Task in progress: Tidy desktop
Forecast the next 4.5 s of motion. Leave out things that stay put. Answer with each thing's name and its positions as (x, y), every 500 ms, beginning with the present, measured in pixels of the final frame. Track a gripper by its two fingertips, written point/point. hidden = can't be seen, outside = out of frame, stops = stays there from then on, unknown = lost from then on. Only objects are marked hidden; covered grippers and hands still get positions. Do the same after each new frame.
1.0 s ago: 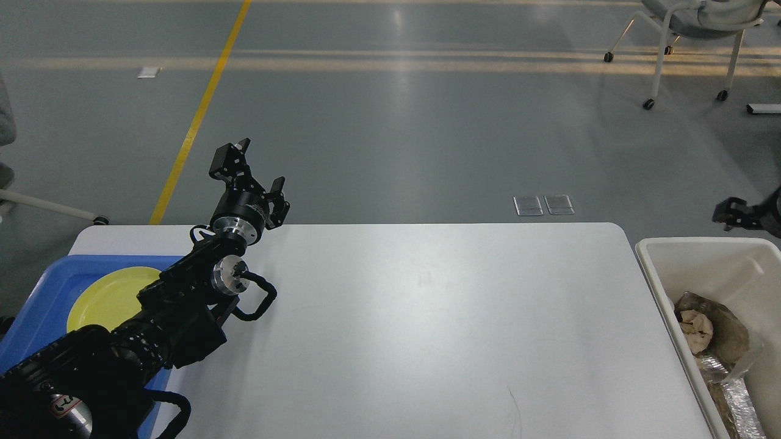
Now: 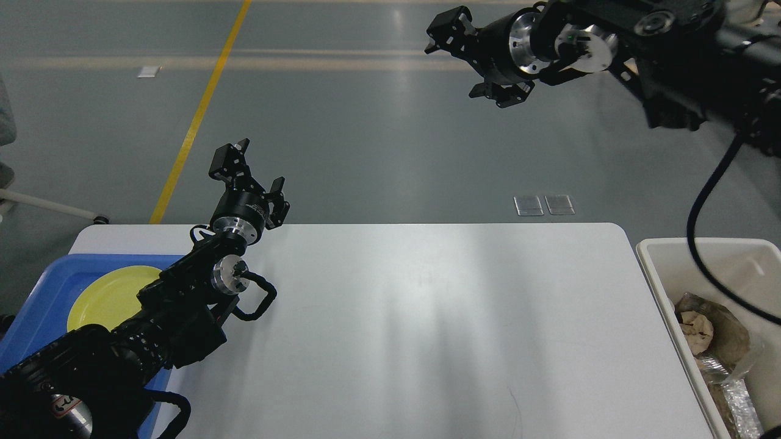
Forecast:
robot's right gripper: (429, 48)/(469, 88) (464, 73)/(470, 124) (478, 93)/(464, 142) (492, 98)/(468, 143) (495, 133)/(471, 175) (498, 149)/(476, 190) (501, 151)/(476, 190) (507, 144)/(476, 180) (505, 169)/(468, 198) (528, 169)/(488, 195)

